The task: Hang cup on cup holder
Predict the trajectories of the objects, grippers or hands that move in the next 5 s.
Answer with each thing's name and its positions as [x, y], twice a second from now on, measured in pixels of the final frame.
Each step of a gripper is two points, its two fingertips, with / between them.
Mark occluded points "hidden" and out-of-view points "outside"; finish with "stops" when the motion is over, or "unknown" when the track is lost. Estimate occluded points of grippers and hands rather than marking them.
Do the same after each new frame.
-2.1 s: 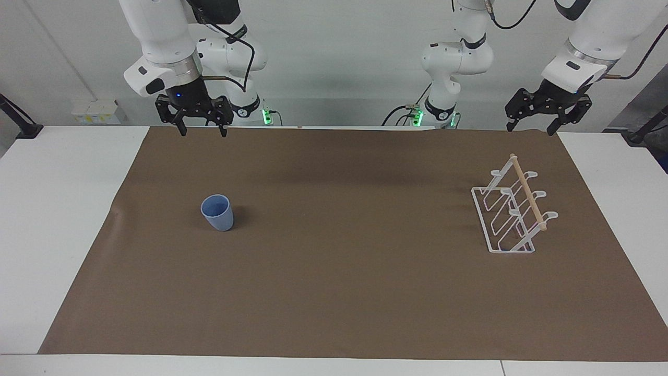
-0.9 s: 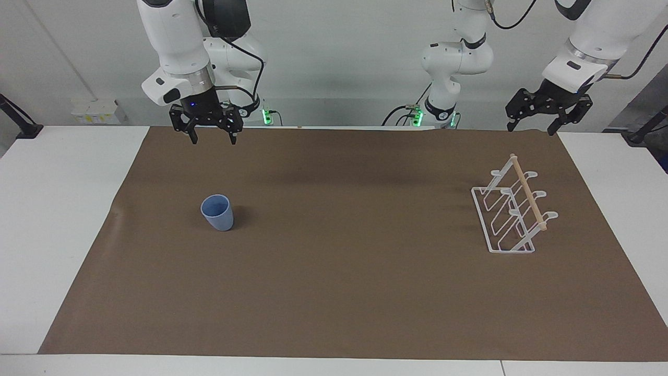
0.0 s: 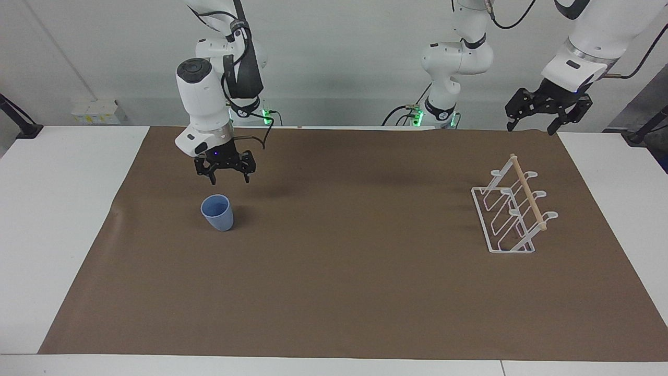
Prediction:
blue plastic cup: [217, 212] [217, 212] [217, 212] [218, 212] [219, 213] [218, 212] [211, 197] [201, 165] [214, 155] [279, 152] [342, 135]
robot's left gripper: [512, 128]/[550, 131] [513, 128]/[551, 131] [513, 128]/[551, 131] [513, 128]/[551, 131] [513, 128]/[550, 131] [512, 128]/[549, 131] [511, 128]/[549, 131] [506, 128]/[544, 131] [500, 127]/[538, 132] [493, 126]/[531, 133] [482, 122]/[517, 139]
robot's right gripper: [216, 181]/[247, 180] [214, 200]/[244, 199] [217, 207]/[247, 205] [220, 209]/[246, 208] [232, 211]/[235, 211] [232, 211]/[234, 211] [226, 200]/[228, 200] [214, 158]/[216, 158] [236, 148]/[238, 147] [296, 141]/[298, 140] [369, 119]/[370, 118]

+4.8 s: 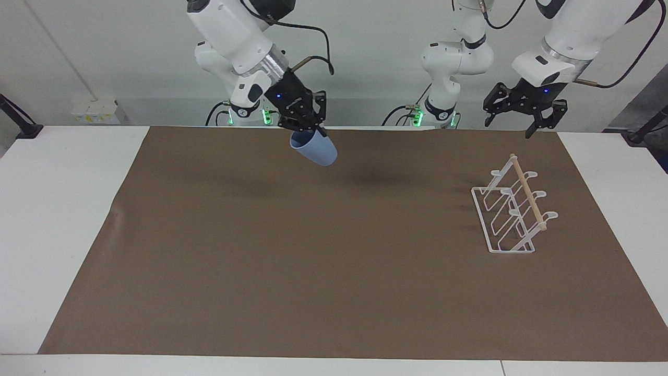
blue plastic cup: [313, 147] [403, 107] [415, 97] [415, 97] [414, 98] [414, 97] [414, 97] [415, 96] [417, 91] [436, 103] [468, 129]
robot's left gripper: [485, 122]/[522, 136] [474, 121]/[501, 145] [453, 116]/[470, 142] [442, 110]/[453, 138] [429, 102]/[436, 129] [419, 95]/[423, 121] [416, 92]/[421, 119] [416, 97]/[420, 118] [419, 92]/[423, 112] [436, 102]/[442, 122] [468, 127]/[477, 145]
robot's right gripper: [350, 128]/[352, 127] [400, 99]/[401, 98] [412, 89]/[413, 88] [412, 89]/[413, 88] [411, 91]/[412, 90] [412, 91]/[413, 90] [412, 91]/[413, 90] [413, 90]/[414, 89] [409, 92]/[415, 88] [401, 95]/[415, 84] [361, 128]/[384, 113]

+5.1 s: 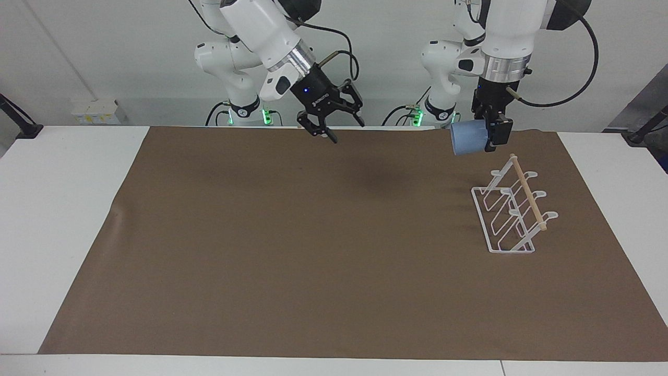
blue plastic cup: [476, 136] [492, 149] [510, 176] [514, 187] [520, 194] [524, 199] [524, 202] [525, 202] [526, 203] [516, 210] [499, 222]
robot's left gripper: [478, 132]/[489, 150] [500, 144]/[514, 160] [519, 166]/[531, 182] [528, 181]/[537, 199] [532, 184]/[540, 202] [536, 189]/[544, 207] [537, 191]/[545, 209] [539, 191]/[546, 209] [539, 194]/[546, 212] [538, 191]/[547, 213] [540, 188]/[550, 211]
robot's right gripper: [344, 137]/[368, 122] [282, 144]/[310, 135] [241, 147]/[270, 146] [227, 145]/[256, 146] [211, 151]/[242, 152] [180, 169]/[212, 169] [153, 155]/[186, 155] [136, 149]/[173, 147] [145, 148]/[184, 146] [156, 148]/[193, 144] [157, 148]/[193, 143]

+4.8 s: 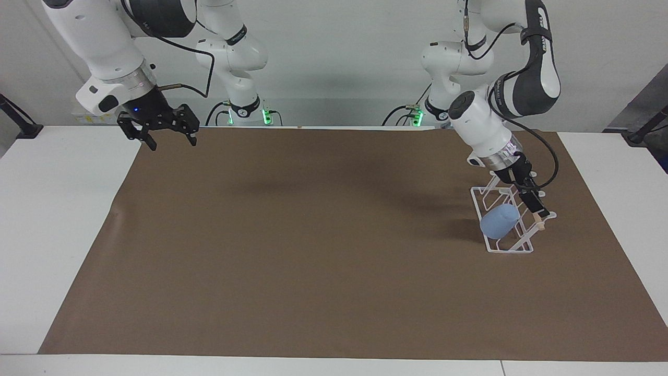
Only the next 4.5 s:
robot's left gripper: [538, 191]/[547, 213] [533, 179]/[549, 200] [502, 154]/[531, 170] [493, 129]/[532, 139] [498, 120]/[537, 127] [496, 116]/[533, 120] [506, 118]/[543, 122] [514, 126]/[551, 128] [510, 124]/[548, 126] unknown

